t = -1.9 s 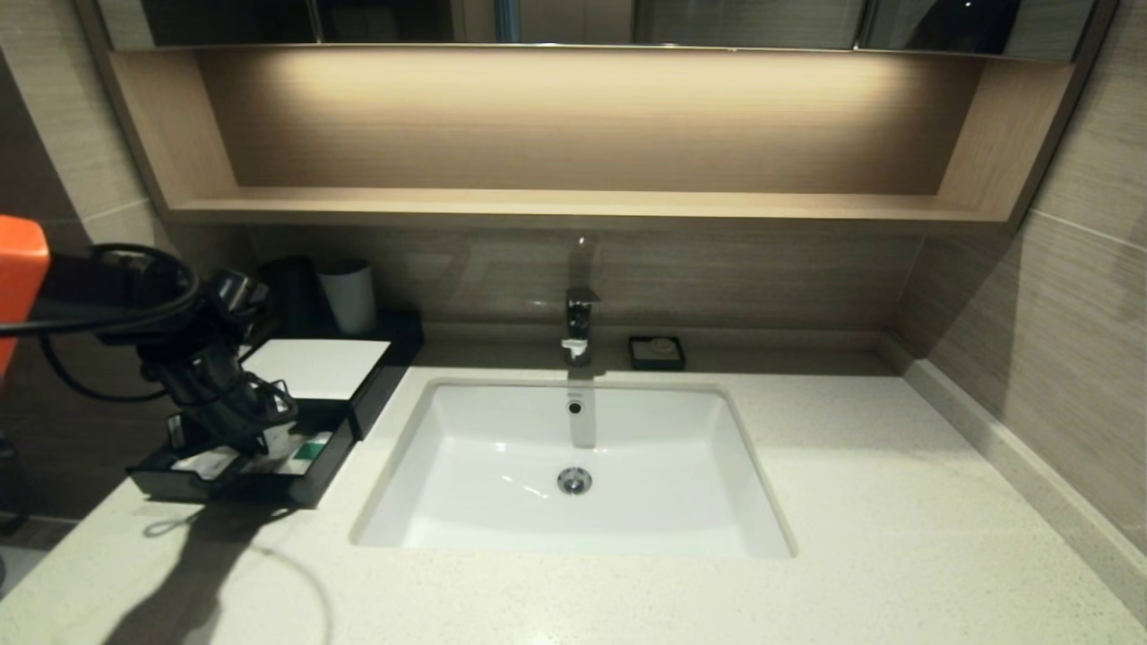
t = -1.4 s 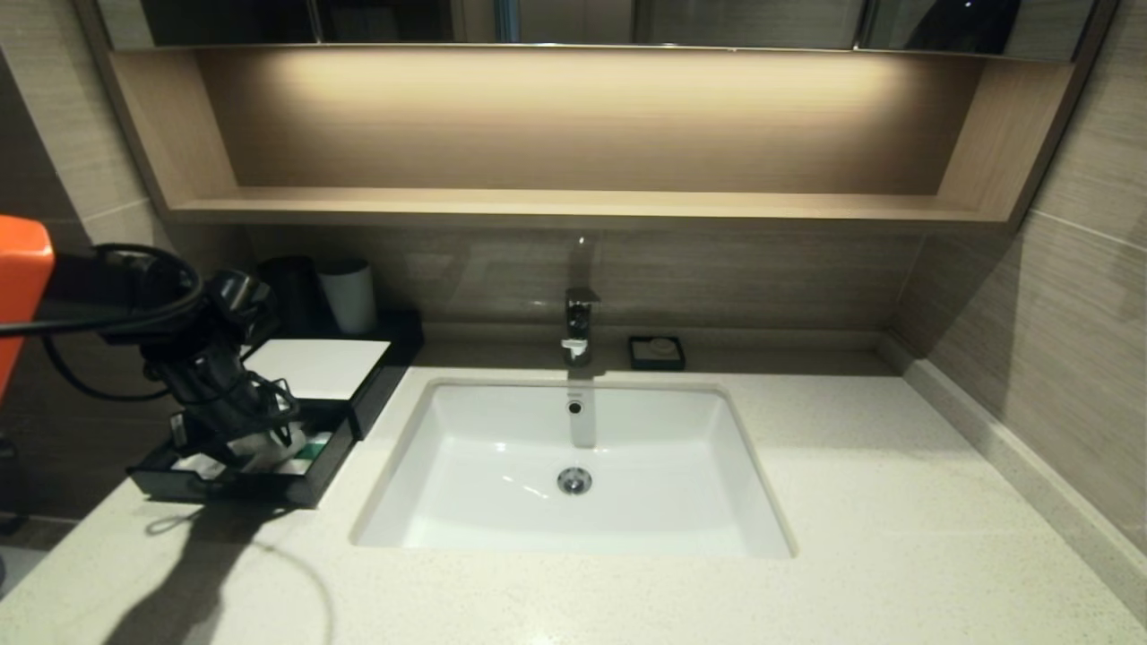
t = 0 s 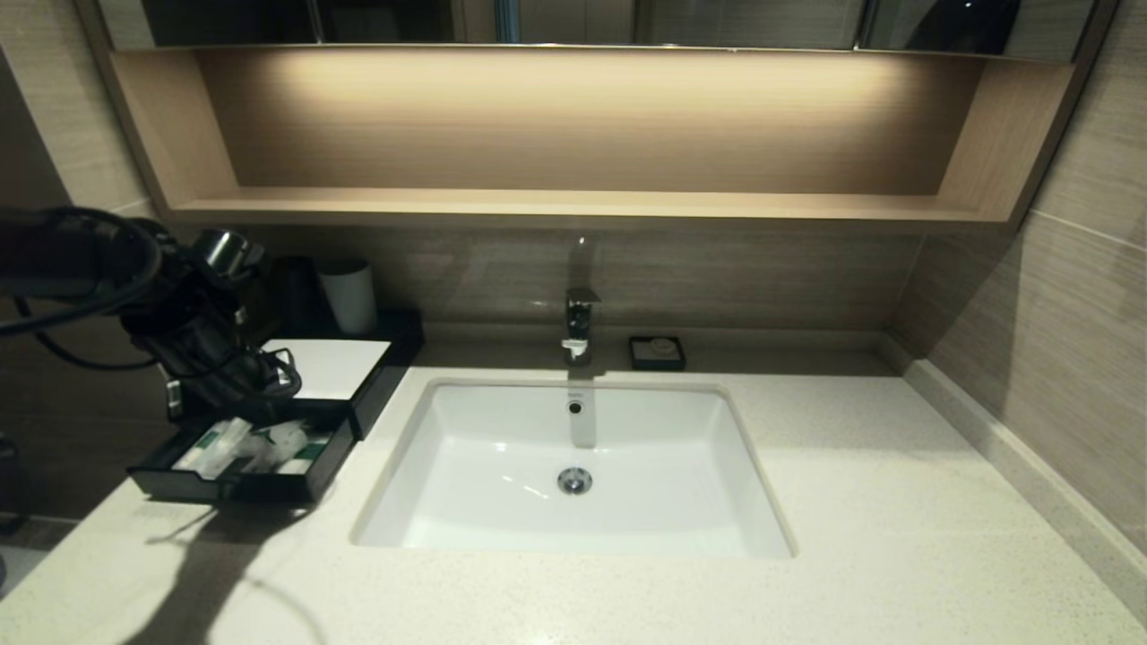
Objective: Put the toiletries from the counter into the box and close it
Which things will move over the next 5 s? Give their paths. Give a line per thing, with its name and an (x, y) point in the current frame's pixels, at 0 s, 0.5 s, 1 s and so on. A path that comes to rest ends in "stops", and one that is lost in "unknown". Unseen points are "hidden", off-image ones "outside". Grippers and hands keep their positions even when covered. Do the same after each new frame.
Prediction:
robot's left gripper: (252, 415) (261, 421) (254, 426) (248, 433) (247, 439) (240, 443) (239, 431) (216, 413) (176, 454) (162, 506) (186, 516)

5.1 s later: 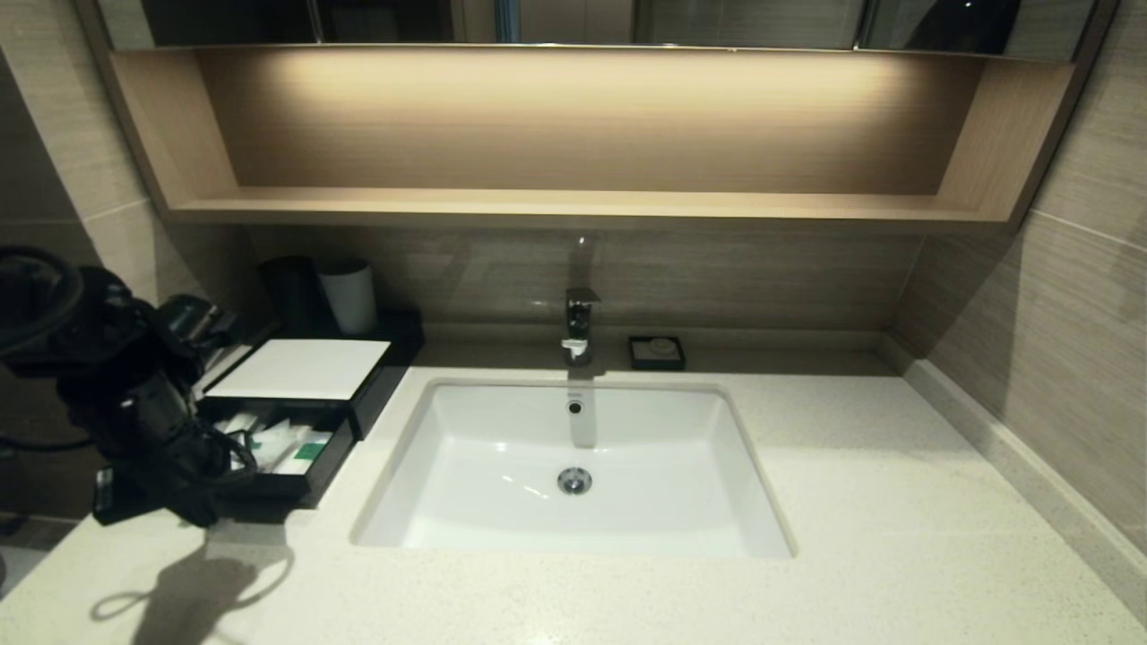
black box drawer: (249, 450) (249, 450) (249, 450) (257, 439) (266, 428) (274, 418) (281, 410) (287, 401) (292, 396) (296, 390) (298, 389)
translucent white toiletry packet: (267, 446) (267, 446) (267, 446) (275, 436) (282, 426) (289, 417) hidden hidden hidden hidden hidden
robot's left gripper: (190, 515) (210, 509) (225, 491) (233, 476) (245, 465) (253, 449) (261, 440) (268, 434) (273, 424) (277, 420) (282, 416)

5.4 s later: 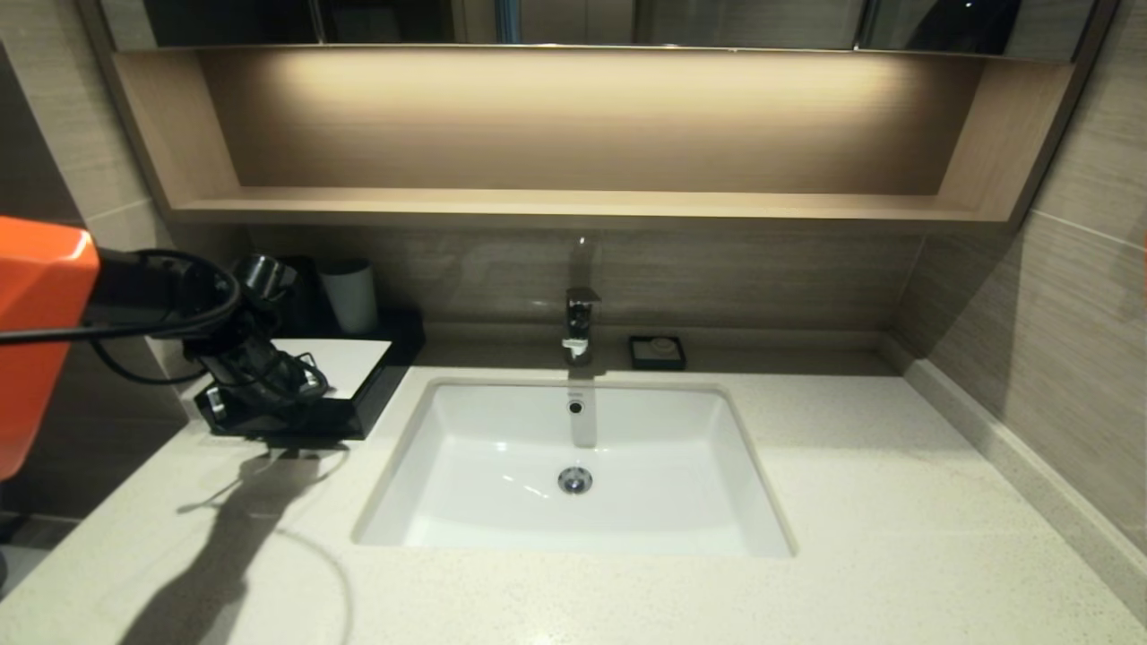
robot's left gripper: (283, 409) (277, 409) (244, 438) (233, 423) (236, 417) (207, 460) (108, 481) (1, 552) outside outside outside

